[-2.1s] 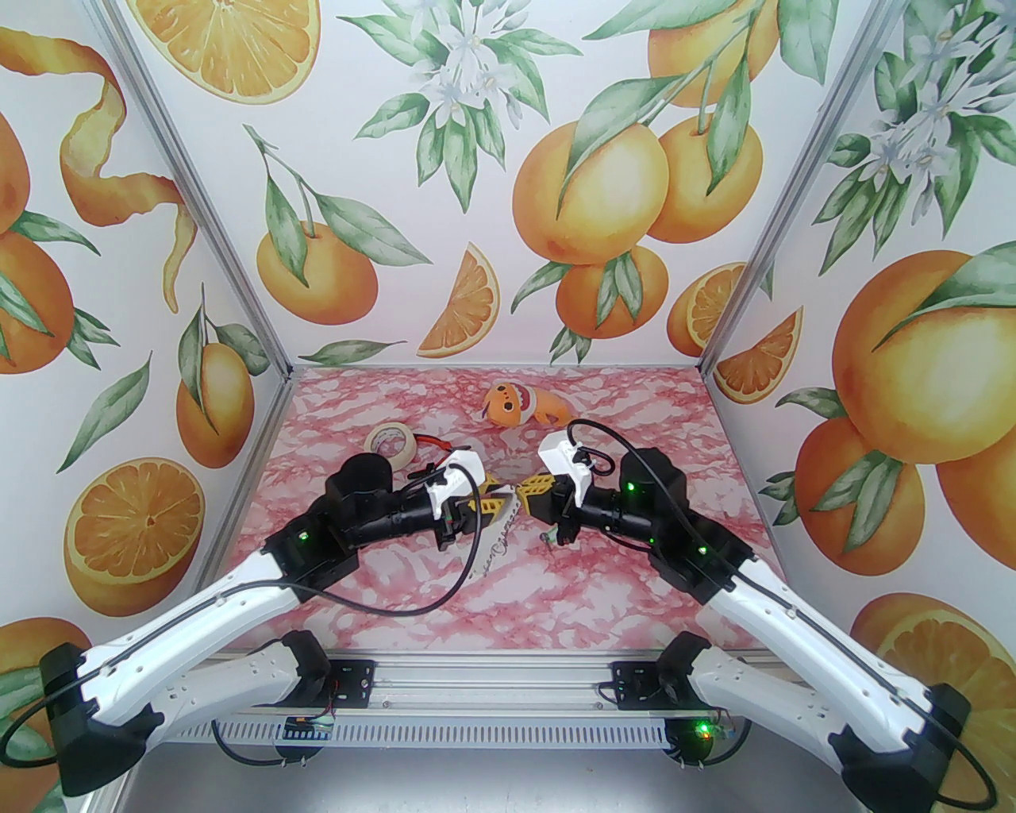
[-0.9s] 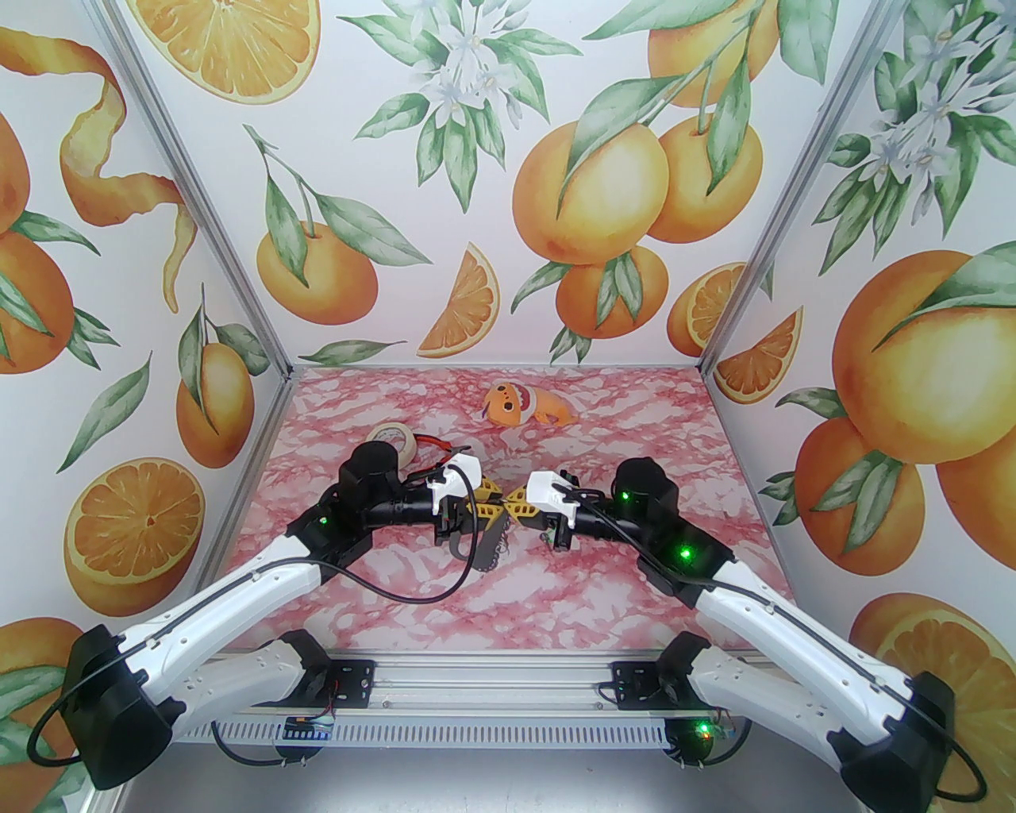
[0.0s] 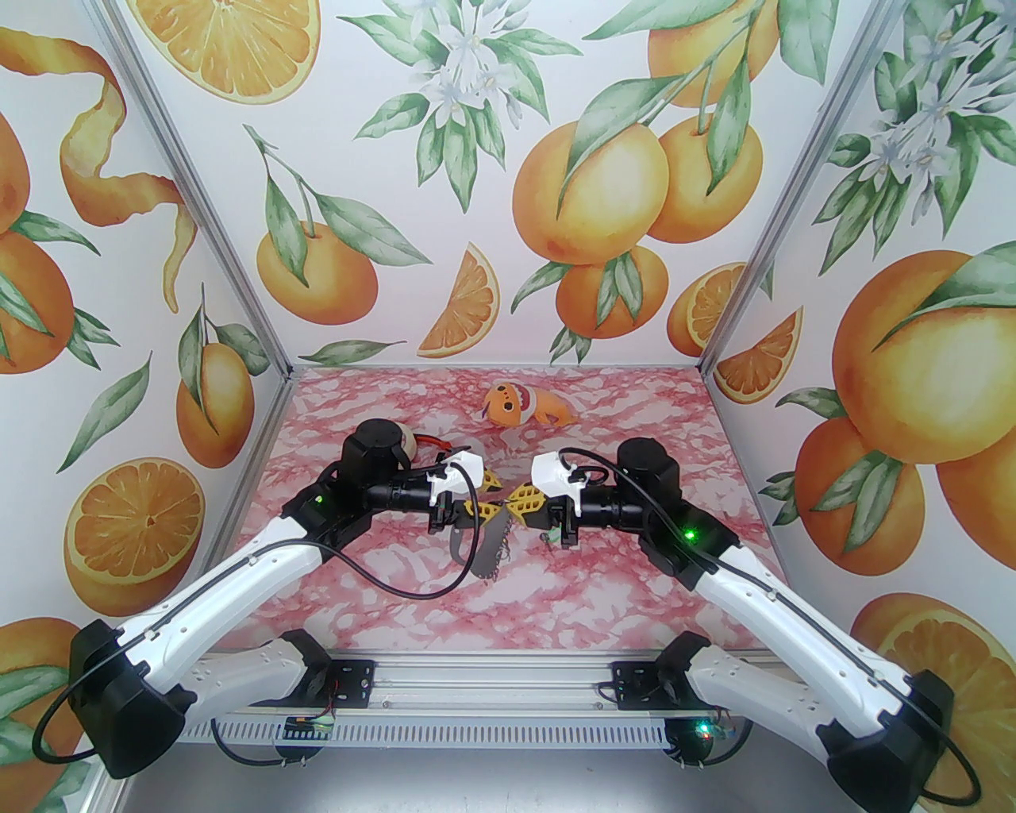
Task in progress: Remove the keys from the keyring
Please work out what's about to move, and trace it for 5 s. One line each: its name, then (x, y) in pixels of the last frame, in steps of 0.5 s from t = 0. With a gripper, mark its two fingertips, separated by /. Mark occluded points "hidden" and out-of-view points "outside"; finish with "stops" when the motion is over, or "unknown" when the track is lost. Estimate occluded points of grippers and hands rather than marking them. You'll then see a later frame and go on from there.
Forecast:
metal key holder plate with rings: (481, 541) (516, 540) (488, 533) (519, 523) (527, 515) (521, 511) (517, 508) (513, 510) stops
key with blue tag: hidden (516, 537) (511, 513) hidden hidden hidden hidden hidden hidden hidden (521, 495)
left gripper: (502, 508)/(502, 484) (500, 499)/(503, 476) (495, 504)/(496, 480) (504, 502)/(505, 484) (513, 496)/(513, 483) (516, 488)/(516, 480) (517, 483)/(517, 478) (515, 485)/(515, 480) (513, 488)/(513, 482) (507, 486)/(507, 478) (497, 478)/(497, 465)
right gripper: (505, 505)/(505, 500) (500, 511)/(500, 506) (505, 499)/(505, 494) (510, 493)/(510, 488) (513, 490)/(514, 483) (514, 488)/(516, 478) (514, 487)/(517, 475) (514, 487)/(516, 478) (513, 487)/(514, 481) (514, 486)/(514, 481) (518, 481)/(518, 476)

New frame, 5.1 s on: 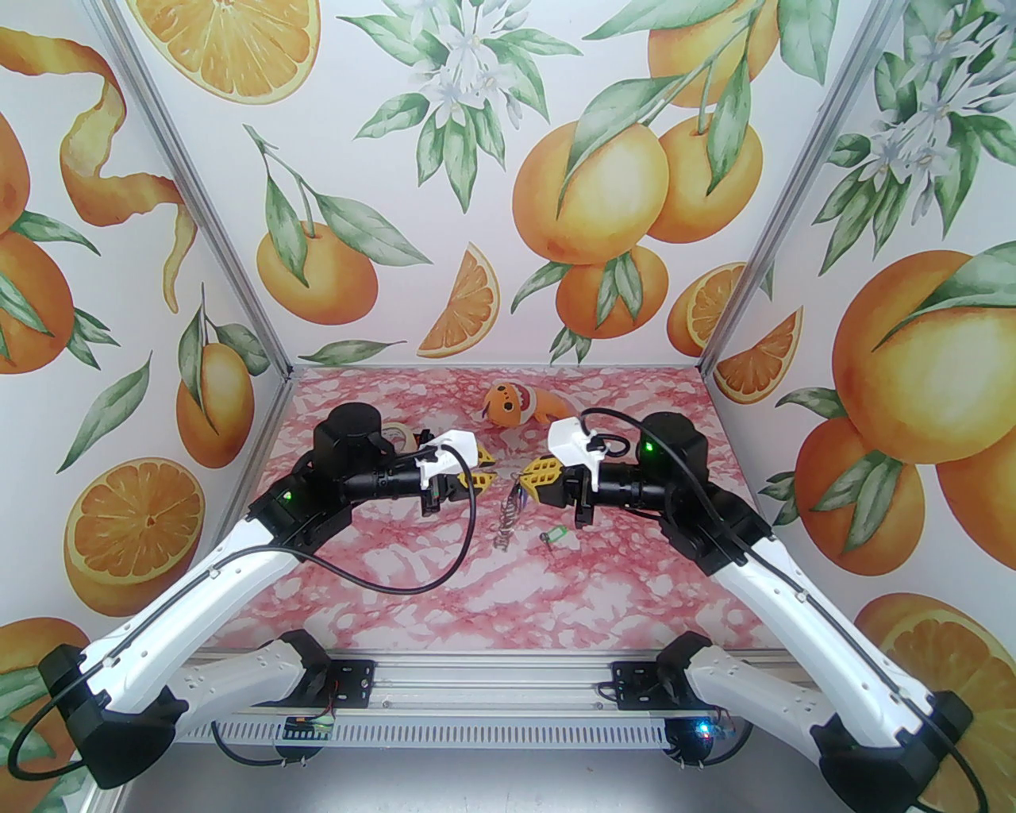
metal key holder plate with rings: (510, 514) (505, 510) (514, 506) (523, 503) (526, 499) (523, 495) (521, 496) (516, 500) (510, 505) (520, 495) (523, 492)
key with blue tag: (521, 495) (519, 492) (521, 486) (524, 481) (525, 478) (526, 475) stops
left gripper: (495, 476)/(495, 462) (516, 483)/(516, 468) (517, 474)/(517, 464) (519, 467)/(519, 461) (523, 464)/(523, 459) (525, 461)/(525, 456) stops
right gripper: (519, 480)/(519, 475) (518, 476)/(518, 472) (518, 470)/(518, 466) (519, 466)/(519, 461) (524, 464)/(525, 455) (529, 473)/(533, 447) (533, 484)/(539, 445) (531, 482)/(538, 449) stops

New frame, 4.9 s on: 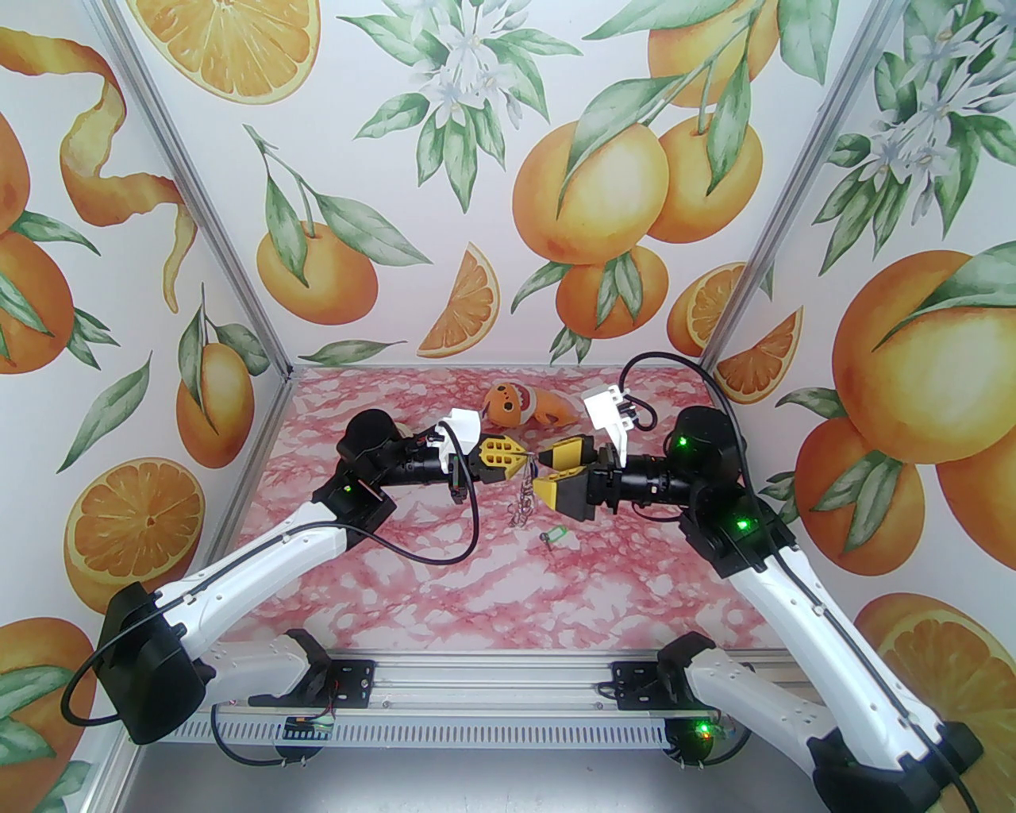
right gripper: (533, 483)/(538, 457) (528, 476)/(533, 451) (529, 475)/(532, 453) (532, 476)/(533, 458) (534, 470)/(534, 459) (535, 460)/(535, 456) (538, 462)/(538, 458) (548, 464)/(548, 459) stops

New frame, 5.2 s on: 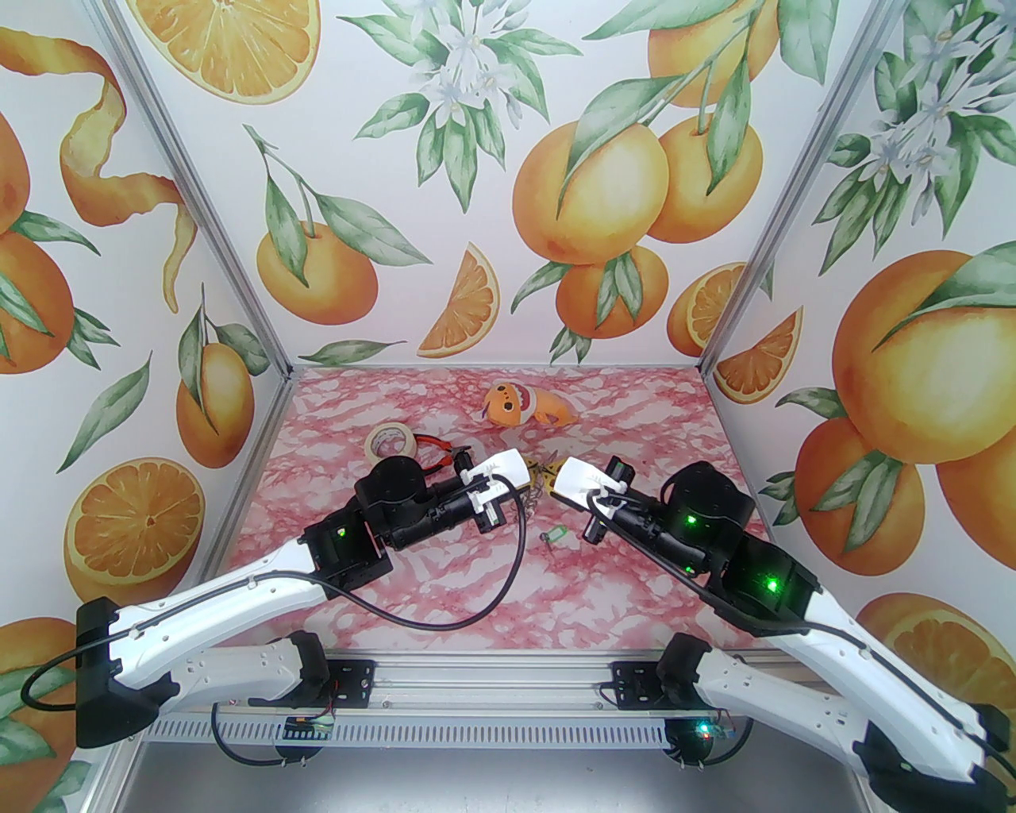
metal key holder plate with rings: (532, 495) (527, 503) (532, 511) (524, 518) (510, 526) (529, 521) (526, 513) (524, 504) (524, 495) stops
left gripper: (541, 470)/(540, 465) (532, 480)/(527, 468) (513, 492)/(500, 462) (518, 514)/(510, 473) (525, 507)/(518, 473) (529, 506)/(522, 476) (529, 501)/(523, 479) (528, 494)/(524, 481) (526, 482)/(524, 477) stops
right gripper: (544, 472)/(546, 467) (529, 470)/(530, 465) (524, 480)/(524, 475) stops

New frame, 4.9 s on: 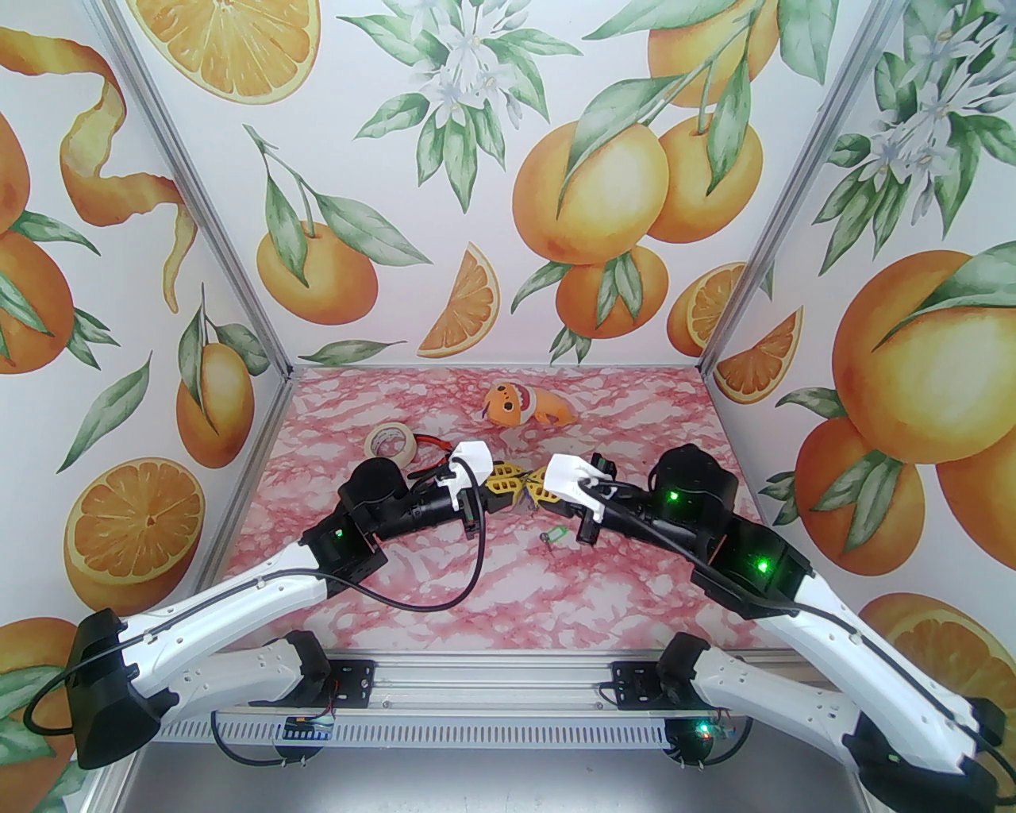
metal key holder plate with rings: (521, 491) (519, 493) (517, 496) (519, 496) (525, 494) (522, 492) (518, 499) (521, 484) (524, 469) (508, 474) (503, 494)
left gripper: (524, 480)/(522, 473) (524, 488)/(520, 469) (525, 497)/(517, 465) (525, 497)/(517, 461) (525, 484)/(521, 459) (527, 480)/(522, 462) (527, 472)/(525, 465) (521, 482)/(514, 457) (514, 492)/(503, 448) (521, 490)/(512, 452) (524, 479)/(518, 453)
right gripper: (524, 480)/(525, 475) (524, 475)/(525, 471) (525, 471)/(525, 466) (525, 468)/(525, 463) (524, 465)/(524, 460) (527, 465)/(527, 460) (530, 468)/(530, 464) (528, 462)/(528, 457) (525, 456)/(525, 451) stops

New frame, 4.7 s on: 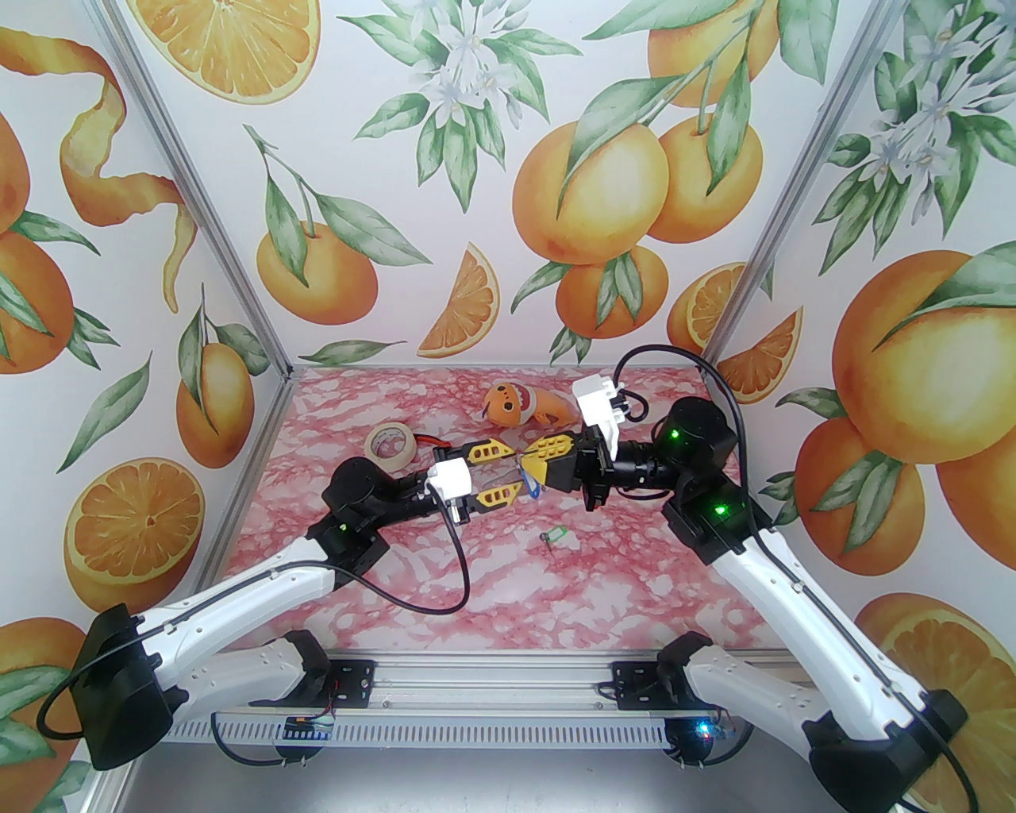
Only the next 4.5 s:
metal key holder plate with rings: (502, 478) (504, 499) (507, 494) (510, 497) (511, 482) (519, 483) (510, 494) (516, 478) stops
left gripper: (524, 483)/(516, 453) (524, 476)/(519, 452) (522, 468)/(519, 448) (522, 468)/(520, 449) (519, 457)/(521, 437) (524, 473)/(519, 439) (527, 478)/(518, 440) (525, 478)/(518, 449) stops

